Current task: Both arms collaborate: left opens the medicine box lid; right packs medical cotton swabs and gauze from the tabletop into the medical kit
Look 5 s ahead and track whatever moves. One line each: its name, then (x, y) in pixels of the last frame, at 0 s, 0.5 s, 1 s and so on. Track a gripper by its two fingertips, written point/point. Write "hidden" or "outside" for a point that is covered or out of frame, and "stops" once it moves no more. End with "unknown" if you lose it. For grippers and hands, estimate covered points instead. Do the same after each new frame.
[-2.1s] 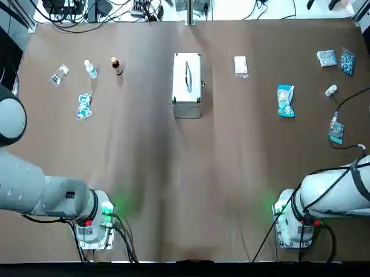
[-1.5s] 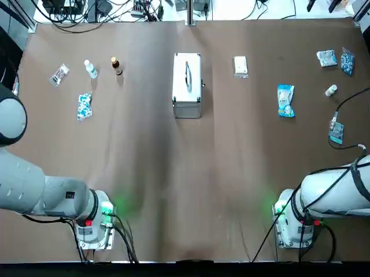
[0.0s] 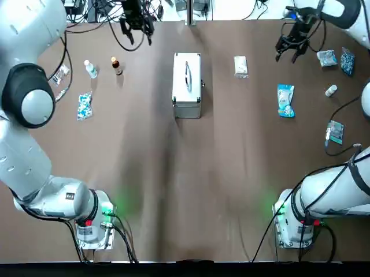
left gripper: (132, 44)/(150, 45) (155, 55)/(174, 54) (172, 67)/(190, 64) (178, 70)/(191, 67) (181, 72)/(190, 69) (183, 73)/(189, 71) (184, 74)/(188, 72) stops
right gripper: (276, 61)/(293, 63) (268, 69)/(281, 66) (251, 69)/(263, 65) (246, 71)/(252, 64) (238, 79)/(240, 69) (222, 87)/(223, 75) (213, 89)/(211, 75) (208, 90)/(205, 76) (206, 92)/(203, 78) (205, 91)/(202, 81) (204, 90)/(202, 83)

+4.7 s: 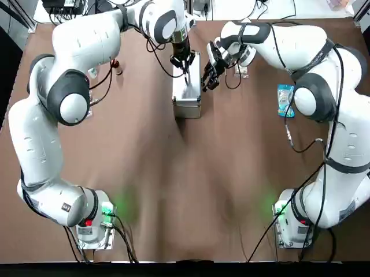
silver medicine box lid: (187, 78) (185, 75) (184, 73) (181, 70) (176, 68) (173, 67) (169, 68) (165, 69) stops
left gripper: (184, 73)/(188, 72) (181, 70)/(185, 69) (178, 68)/(181, 66) (173, 65)/(177, 64) (167, 64)/(170, 63) (163, 63)/(167, 62) (155, 61)/(162, 59) (143, 54)/(154, 53) (120, 37)/(138, 36) (100, 25)/(117, 25) outside
right gripper: (204, 91)/(202, 83) (204, 89)/(202, 83) (204, 88)/(202, 83) (203, 88)/(202, 84) (203, 88)/(202, 84) (203, 88)/(202, 84) (203, 88)/(202, 84) (203, 88)/(202, 84) (204, 88)/(202, 84) (204, 89)/(203, 82) (218, 80)/(215, 71)

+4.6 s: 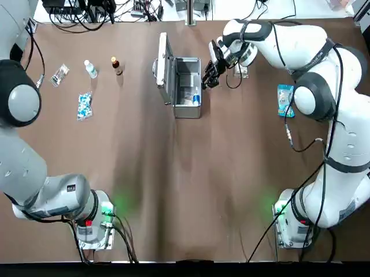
right gripper: (204, 89)/(203, 82) (222, 78)/(219, 68) (240, 67)/(234, 54) (259, 45)/(256, 33) (274, 32)/(274, 23) (281, 38)/(286, 34) (284, 58)/(296, 60) (283, 73)/(297, 77) (282, 88)/(294, 91) (281, 98)/(291, 101) (281, 99)/(288, 102)

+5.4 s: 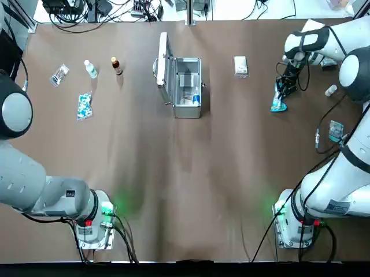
blue cotton swab packet: (280, 96) (267, 85) (230, 75) (201, 67) (192, 83) (190, 91) stops
right gripper: (278, 97)/(282, 99) (265, 86)/(269, 87) (229, 73)/(233, 74) (201, 64)/(204, 66) (191, 67)/(198, 70) (205, 61)/(216, 65) (235, 51)/(247, 53) (240, 56)/(254, 56) (237, 63)/(250, 63) (234, 67)/(246, 68) (235, 67)/(244, 67)

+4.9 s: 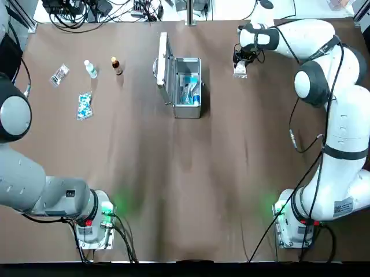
white gauze packet: (240, 67) (239, 67) (221, 66) (202, 65) (193, 72) (184, 84) (183, 87) stops
right gripper: (235, 68)/(244, 68) (236, 66)/(243, 66) (217, 64)/(225, 65) (198, 62)/(206, 65) (187, 68)/(199, 73) (188, 67)/(204, 72) (219, 47)/(237, 51) (258, 23)/(276, 25) outside outside outside

